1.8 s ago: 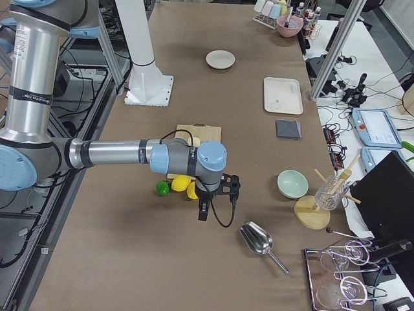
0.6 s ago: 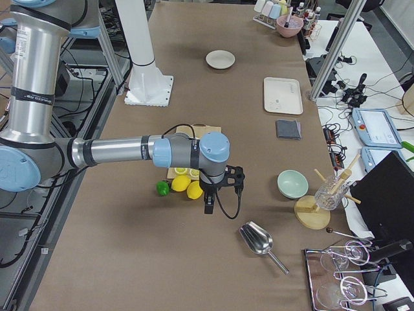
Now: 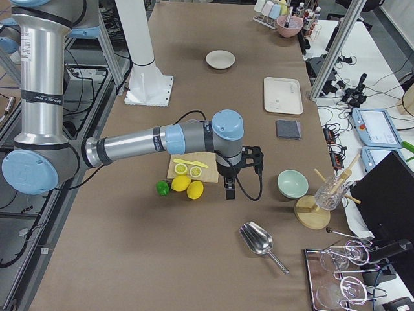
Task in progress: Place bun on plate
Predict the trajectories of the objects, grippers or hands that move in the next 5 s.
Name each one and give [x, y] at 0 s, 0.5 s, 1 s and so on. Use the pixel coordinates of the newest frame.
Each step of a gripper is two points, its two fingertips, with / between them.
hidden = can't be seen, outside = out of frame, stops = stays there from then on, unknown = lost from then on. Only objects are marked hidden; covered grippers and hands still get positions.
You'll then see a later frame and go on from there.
round cream plate: [221, 60] [221, 60] [221, 60] [221, 60] [221, 60] [221, 60] [221, 62] [222, 65] [222, 68] [222, 73] [220, 80]
robot's left gripper: outside outside outside [238, 11]/[235, 15] [231, 28]/[229, 31] [224, 46]/[222, 49] [222, 52]/[220, 54] [221, 54]/[220, 54] [224, 58]/[224, 58] [220, 72]/[220, 73] [218, 78]/[218, 78]
robot's right gripper: [228, 175]/[230, 197] [234, 171]/[236, 193] [234, 172]/[237, 193] [233, 161]/[234, 180] [230, 149]/[230, 166] [228, 141]/[227, 158] [226, 137]/[226, 154] stops

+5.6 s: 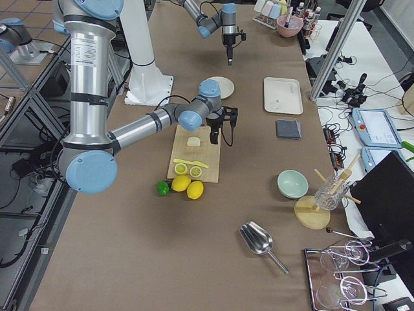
small pale bun: [193, 141] [193, 141] [193, 141] [193, 140] [193, 138] [202, 115] [210, 92] [213, 86] [216, 83] stops
robot's left gripper: [229, 64]/[230, 66] [246, 39]/[246, 42] [249, 33]/[248, 36] [249, 32]/[248, 36] [253, 22]/[252, 26] outside outside outside stops
robot's right gripper: [218, 129]/[216, 144] [208, 129]/[206, 143] [200, 135]/[198, 149] [197, 138]/[196, 148] [197, 139]/[197, 141] [205, 117]/[205, 118] [213, 96]/[212, 97] [219, 85]/[218, 86] [219, 81]/[218, 86] [219, 76]/[216, 86] [223, 75]/[220, 85]

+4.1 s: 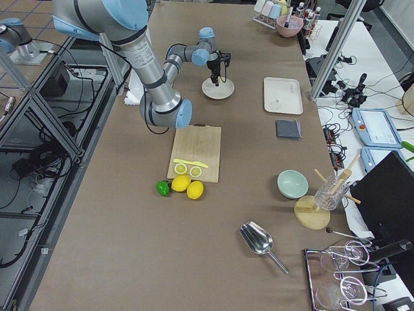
robot's left gripper: outside outside outside outside outside outside stops
robot's right gripper: [219, 80]/[217, 86] [219, 76]/[216, 86] [224, 75]/[221, 86] [233, 79]/[230, 90] [243, 89]/[241, 101] [250, 106]/[249, 120] [242, 136]/[245, 152] [221, 179]/[224, 200] [206, 201]/[204, 223] [208, 201]/[207, 224] [214, 204]/[214, 228]

